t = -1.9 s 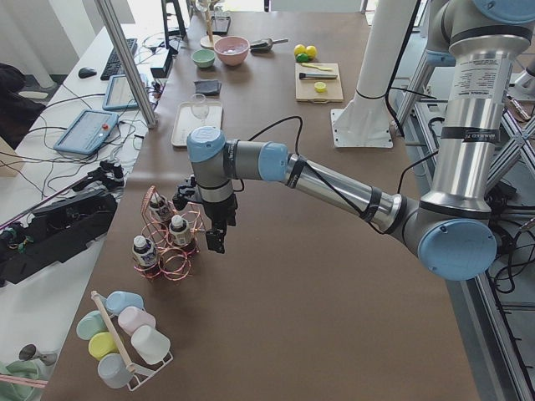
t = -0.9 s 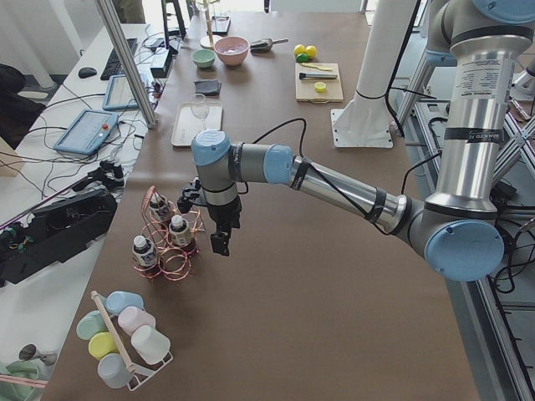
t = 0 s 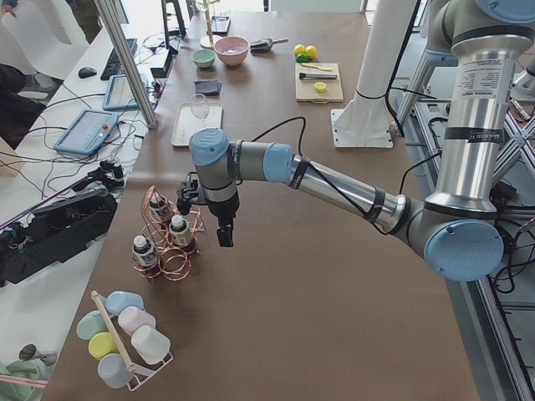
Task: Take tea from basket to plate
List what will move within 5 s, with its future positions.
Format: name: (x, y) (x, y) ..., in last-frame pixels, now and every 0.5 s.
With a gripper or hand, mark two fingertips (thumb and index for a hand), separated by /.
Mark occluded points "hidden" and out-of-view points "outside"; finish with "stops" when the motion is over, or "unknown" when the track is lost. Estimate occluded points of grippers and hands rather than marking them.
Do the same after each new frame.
copper wire basket: (170, 237) (170, 237) (170, 237) (170, 237) (170, 237) (170, 237) (170, 237) (170, 237) (170, 237) (170, 230) (188, 202)
tea bottle with white cap: (160, 211) (160, 211) (160, 211) (160, 211) (160, 211) (160, 211) (160, 211) (160, 211) (160, 211) (158, 203) (174, 176)
tea bottle with white cap: (146, 256) (146, 256) (146, 256) (146, 256) (146, 256) (146, 256) (146, 256) (146, 256) (146, 256) (147, 248) (168, 219)
tea bottle with white cap: (181, 235) (181, 235) (181, 235) (181, 235) (181, 235) (181, 235) (181, 235) (181, 235) (181, 235) (181, 225) (199, 196)
human hand on the left: (10, 13)/(16, 18) outside outside (55, 53)/(49, 58) outside outside (61, 79)/(64, 84) outside outside outside outside
robot's left gripper: (230, 245)/(232, 219) (222, 231)/(208, 208) (199, 215)/(172, 202) (184, 207)/(154, 196) (158, 214)/(128, 205) (149, 212)/(118, 207) (153, 206)/(122, 205) (159, 204)/(130, 204) (154, 206)/(144, 206) (152, 201)/(145, 201) (181, 153)/(174, 153)
robot's right gripper: (266, 12)/(266, 5) (264, 12)/(264, 5) (262, 13)/(262, 5) (259, 12)/(258, 5) (255, 15)/(252, 10) (252, 20)/(248, 16) (252, 30)/(245, 25) (249, 39)/(242, 33) (249, 46)/(240, 40) stops

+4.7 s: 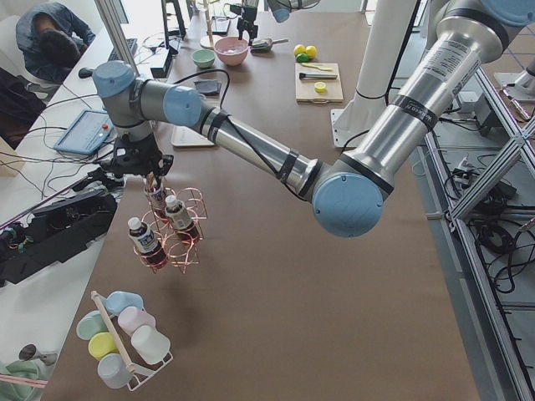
copper wire basket: (170, 226) (201, 186) (230, 149) (244, 132) (256, 118) (260, 115) (263, 112) (269, 116) stops
tea bottle with white cap: (157, 198) (186, 162) (213, 128) (229, 111) (243, 98) (248, 96) (253, 94) (258, 97) stops
tea bottle with white cap: (147, 243) (182, 203) (214, 165) (230, 145) (243, 129) (247, 126) (250, 123) (257, 125) stops
tea bottle with white cap: (181, 220) (211, 181) (238, 144) (252, 126) (264, 112) (268, 111) (272, 109) (278, 110) stops
robot's left gripper: (159, 186)/(151, 186) (197, 140)/(190, 140) (227, 105)/(221, 106) (247, 80)/(241, 80) (258, 75)/(253, 75) (267, 75)/(262, 75) (269, 74)/(263, 74) (265, 80)/(260, 80) stops

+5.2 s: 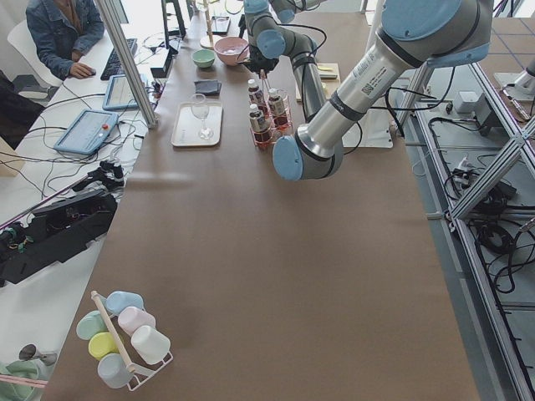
robot's right gripper: (251, 41)/(240, 38) (254, 55)/(243, 53) (263, 71)/(250, 68) (263, 78)/(251, 74) (258, 81)/(247, 76) (255, 83)/(245, 79) (258, 86)/(249, 82) (258, 85)/(251, 82) stops

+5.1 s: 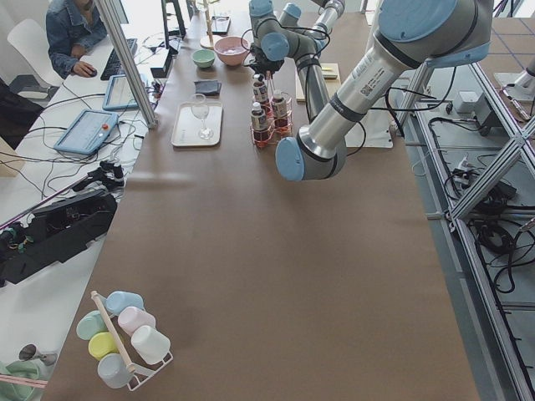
copper wire basket: (272, 114) (270, 115) (266, 116) (259, 115) (252, 114) (240, 127) (220, 157) (199, 187) (179, 212) (159, 232) (155, 236)
tea bottle with white cap: (261, 92) (255, 86) (246, 80) (232, 73) (218, 65) (208, 66) (204, 77) (200, 88) (199, 95) stops
tea bottle with white cap: (259, 124) (259, 126) (256, 126) (248, 125) (240, 125) (225, 138) (201, 169) (177, 199) (154, 226) (133, 249) (129, 254)
tea bottle with white cap: (280, 111) (278, 111) (274, 111) (267, 110) (260, 109) (248, 122) (229, 152) (209, 181) (190, 207) (170, 226) (166, 231)
robot's left gripper: (271, 79)/(266, 80) (271, 79)/(266, 80) (271, 79)/(266, 80) (270, 80)/(265, 81) (258, 76)/(253, 76) (240, 82)/(234, 82) (221, 109)/(215, 109) (191, 142)/(185, 141) (165, 168)/(158, 167) (144, 195)/(137, 195) (138, 203)/(131, 203)
robot's right gripper: (257, 82)/(253, 80) (255, 71)/(250, 70) (244, 48)/(239, 46) (234, 34)/(230, 33) (218, 37)/(215, 35) (195, 44)/(193, 41) (189, 61)/(188, 57) (192, 71)/(191, 67) (195, 77)/(193, 73) stops

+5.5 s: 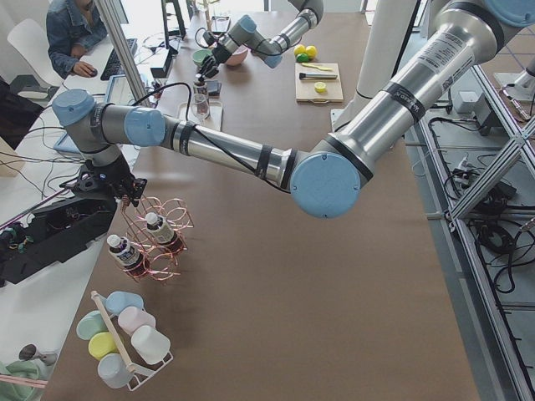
copper wire basket: (154, 238) (157, 236) (159, 234) (163, 229) (167, 222) stops
tea bottle with white cap: (128, 256) (131, 254) (134, 251) (139, 246) (144, 238) stops
tea bottle with white cap: (165, 233) (167, 231) (169, 229) (172, 224) (175, 218) stops
robot's left gripper: (137, 205)/(130, 205) (138, 205)/(131, 205) (139, 205)/(132, 204) (143, 203)/(131, 202) (152, 197)/(123, 193) (184, 188)/(154, 182) (225, 208)/(199, 194) (257, 257)/(238, 235) (277, 308)/(262, 280) (261, 309)/(257, 278) (252, 309)/(251, 278)
robot's right gripper: (198, 80)/(196, 76) (201, 80)/(197, 70) (200, 74)/(196, 64) (209, 60)/(204, 53) (226, 50)/(222, 45) (236, 41)/(235, 36) (242, 36)/(244, 30) (248, 26)/(251, 19) (255, 15)/(257, 8) (260, 14)/(261, 7) (259, 16)/(260, 8)

